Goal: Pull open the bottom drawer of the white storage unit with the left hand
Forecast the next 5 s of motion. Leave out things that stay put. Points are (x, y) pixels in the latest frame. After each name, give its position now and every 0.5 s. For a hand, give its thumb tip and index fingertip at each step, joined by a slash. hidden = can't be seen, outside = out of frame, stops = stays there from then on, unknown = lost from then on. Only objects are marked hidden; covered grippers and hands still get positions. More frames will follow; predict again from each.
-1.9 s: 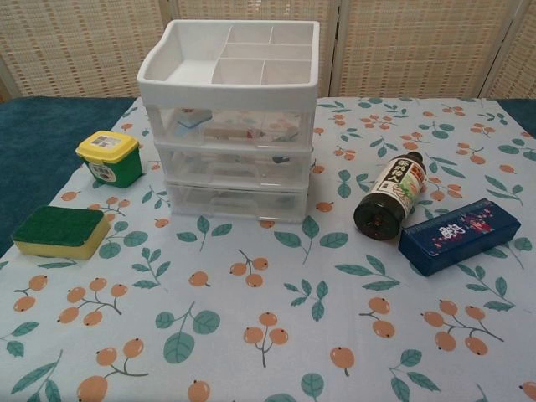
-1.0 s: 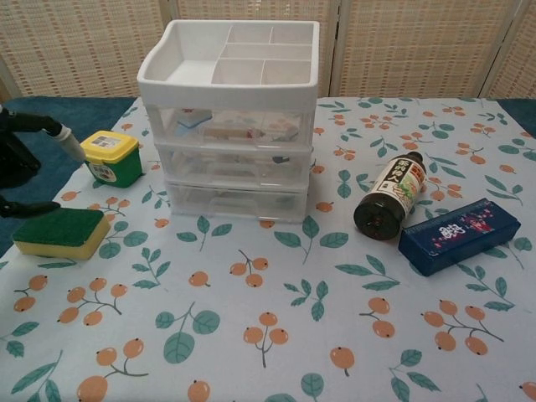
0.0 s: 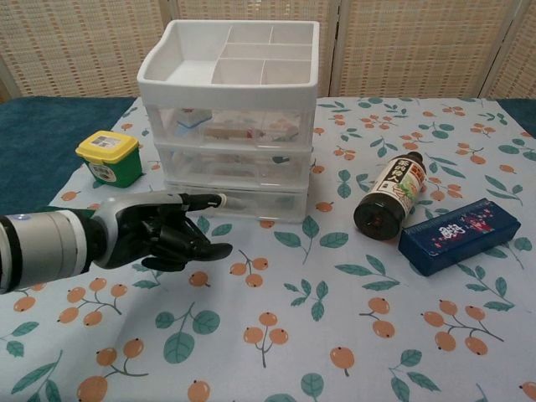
left robot hand: (230, 248)/(243, 205) (245, 234)/(253, 210) (252, 229)/(254, 216) (253, 217)/(254, 218) (253, 212)/(253, 218) (252, 208)/(253, 215) (252, 209)/(253, 216) (253, 213)/(255, 219) (248, 221)/(256, 223) (234, 222)/(250, 212) (208, 214)/(227, 191)

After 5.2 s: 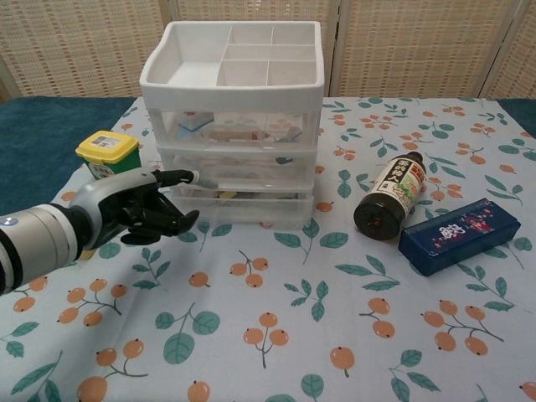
clear plastic drawer: (243, 191) (243, 191) (243, 191) (242, 198) (240, 209) (239, 226) (237, 234) stops
yellow binder clip: (226, 198) (226, 198) (226, 198) (225, 204) (224, 215) (221, 234) (219, 241) stops
left robot hand: (198, 213)/(217, 186) (199, 218)/(218, 192) (206, 222)/(223, 197) (208, 230)/(226, 209) (206, 240)/(226, 224) (207, 264)/(229, 246) (198, 265)/(220, 252) (196, 250)/(224, 226) (184, 208)/(224, 180) (187, 204)/(235, 160) (202, 218)/(251, 191)

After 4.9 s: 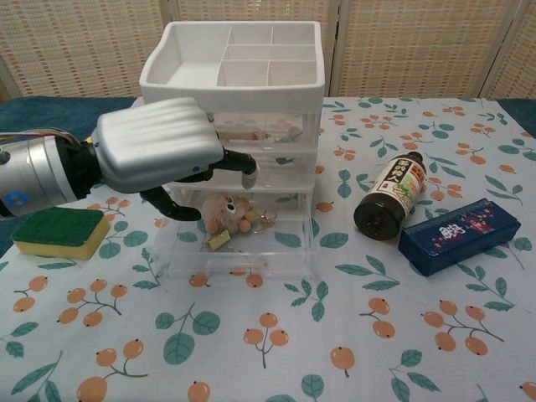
yellow binder clip: (219, 241) (219, 241) (219, 241) (219, 241) (220, 241) (222, 241) (222, 239) (221, 239) (217, 235) (208, 219) (136, 203)
left robot hand: (200, 216)/(248, 187) (209, 224)/(262, 209) (204, 238)/(259, 229) (204, 243)/(255, 232) (206, 245)/(246, 234) (209, 245)/(240, 234) (210, 243)/(235, 234) (209, 241)/(233, 234) (206, 237)/(229, 229) (195, 223)/(220, 212) (125, 210)/(148, 194)

